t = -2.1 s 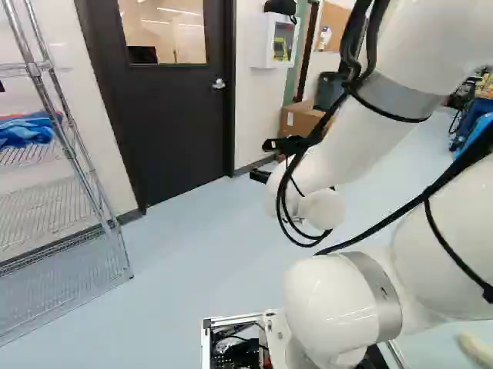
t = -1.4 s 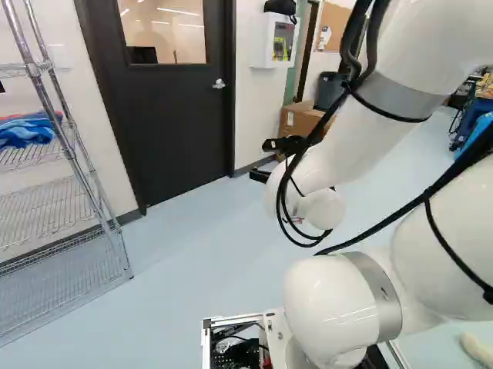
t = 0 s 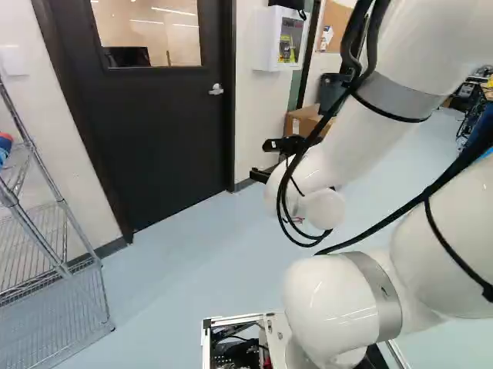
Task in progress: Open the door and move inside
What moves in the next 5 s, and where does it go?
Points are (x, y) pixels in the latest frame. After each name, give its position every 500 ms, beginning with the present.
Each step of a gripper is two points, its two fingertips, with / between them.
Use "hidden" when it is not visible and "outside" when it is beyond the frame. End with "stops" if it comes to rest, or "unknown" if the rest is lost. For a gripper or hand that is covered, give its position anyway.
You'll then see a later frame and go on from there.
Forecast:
black door with window: (153, 94) (154, 98) (168, 101) (178, 105) (180, 109) (171, 113) (165, 117) (163, 118) stops
robot's right gripper: (255, 167)/(288, 166) (255, 167)/(288, 166) (255, 167)/(288, 166) (255, 167)/(288, 166) (255, 167)/(288, 166) (255, 167)/(288, 166) (255, 167)/(288, 166) (255, 167)/(288, 166) (255, 167)/(288, 165) (255, 158)/(288, 156) (254, 146)/(287, 145)

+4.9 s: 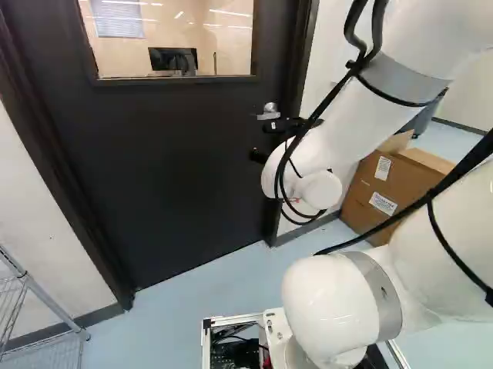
robot's right gripper: (254, 148)/(288, 147) (253, 138)/(286, 136) (247, 127)/(280, 124) (241, 116)/(273, 111) (237, 111)/(268, 106) (231, 109)/(260, 104) (230, 116)/(259, 111) (231, 124)/(259, 119) (234, 131)/(261, 126) (236, 136)/(262, 132) (238, 138)/(263, 135)

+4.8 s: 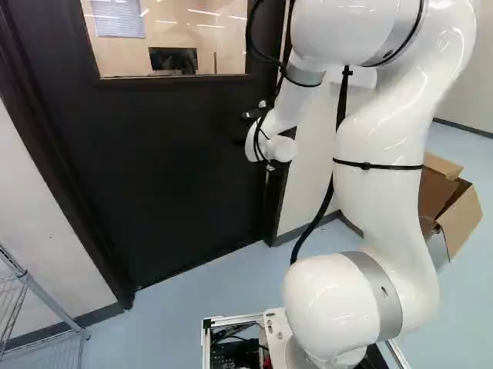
black door with window: (159, 119) (159, 118) (157, 118) (156, 117) (154, 116) (152, 115) stops
robot's right gripper: (236, 138)/(262, 134) (239, 136)/(264, 136) (237, 134)/(261, 135) (231, 131)/(254, 132) (224, 129)/(246, 129) (216, 127)/(238, 127) (214, 126)/(236, 126) (220, 128)/(242, 128) (225, 130)/(248, 131) (228, 133)/(251, 134) (230, 137)/(255, 137)

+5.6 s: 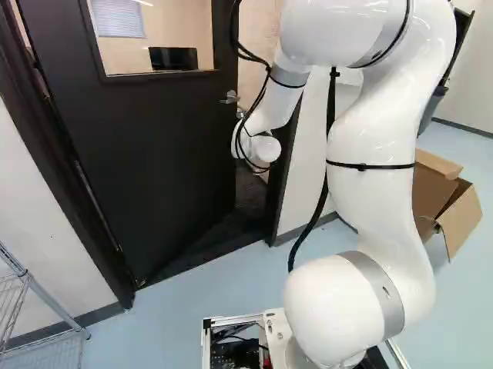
black door with window: (149, 114) (149, 114) (149, 114) (149, 114) (149, 114) (149, 114) (149, 114) (156, 112) (184, 110) (218, 108) (246, 107)
robot's right gripper: (234, 142)/(260, 142) (237, 146)/(264, 146) (239, 151)/(267, 151) (242, 156)/(272, 156) (251, 160)/(282, 161) (259, 165)/(291, 165) (260, 169)/(293, 167) stops

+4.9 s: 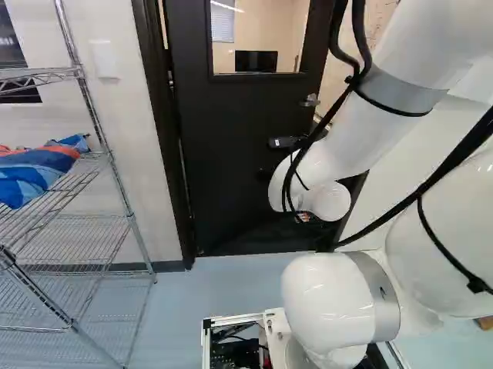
black door with window: (245, 107) (251, 109) (255, 112) (254, 116) (248, 121) (240, 125) (238, 126) (238, 127) (238, 127) (235, 126) (231, 125)
robot's right gripper: (260, 169)/(293, 167) (260, 169)/(293, 167) (260, 169)/(293, 167) (260, 169)/(293, 167) (260, 169)/(293, 167) (260, 169)/(293, 167) (260, 169)/(293, 167) (260, 167)/(292, 166) (258, 162)/(290, 163) (257, 157)/(288, 161) (249, 154)/(280, 158)

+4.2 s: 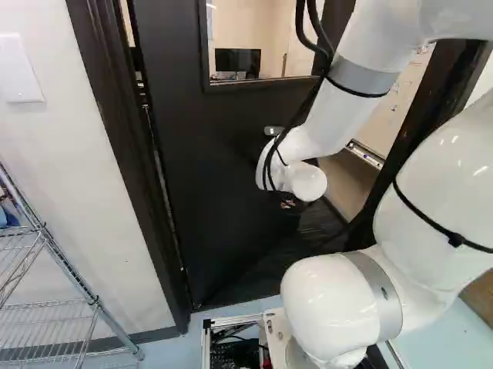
black door with window: (238, 127) (233, 126) (229, 125) (220, 123) (213, 121) (206, 120) (197, 119) (189, 118) (182, 118) (168, 118) (158, 119)
robot's right gripper: (258, 160)/(290, 162) (255, 156)/(286, 161) (246, 150)/(276, 153) (240, 142)/(269, 146) (231, 138)/(259, 140) (220, 136)/(248, 137) (211, 136)/(239, 135) (201, 137)/(229, 133) (190, 138)/(217, 131) (184, 138)/(211, 129) (184, 138)/(211, 129)

